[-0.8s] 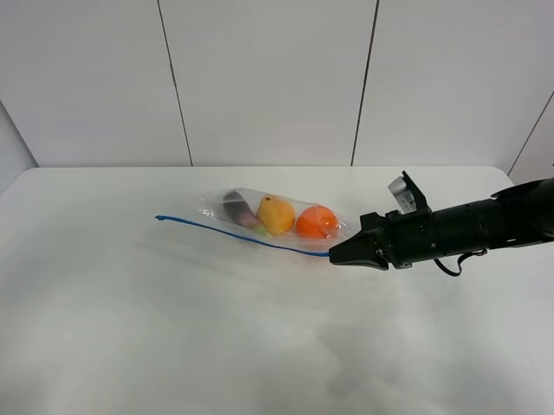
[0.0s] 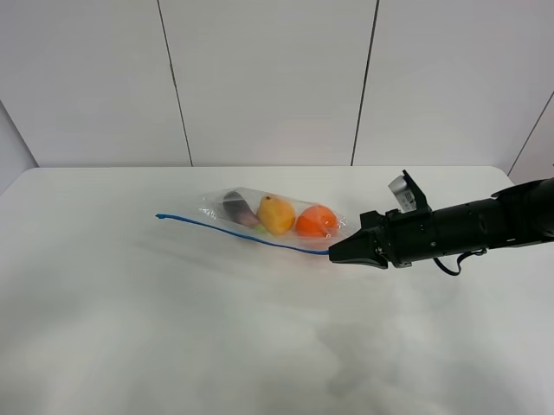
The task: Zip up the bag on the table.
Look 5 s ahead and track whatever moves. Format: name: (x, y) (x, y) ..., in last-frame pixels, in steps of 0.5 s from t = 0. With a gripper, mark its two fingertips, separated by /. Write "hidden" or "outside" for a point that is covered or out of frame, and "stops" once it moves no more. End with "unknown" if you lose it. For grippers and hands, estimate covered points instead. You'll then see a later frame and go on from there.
clear zip bag with blue zipper holding produce: (261, 223) (261, 225) (261, 226) (283, 252) (288, 259) stops
black robot gripper: (330, 256)/(330, 251) (330, 257)/(330, 252) (331, 258)/(330, 252) (385, 257)/(374, 250) (399, 250)/(386, 246) (408, 253)/(397, 253) (435, 234)/(419, 234) (456, 214)/(444, 209) (469, 197)/(467, 187) outside outside

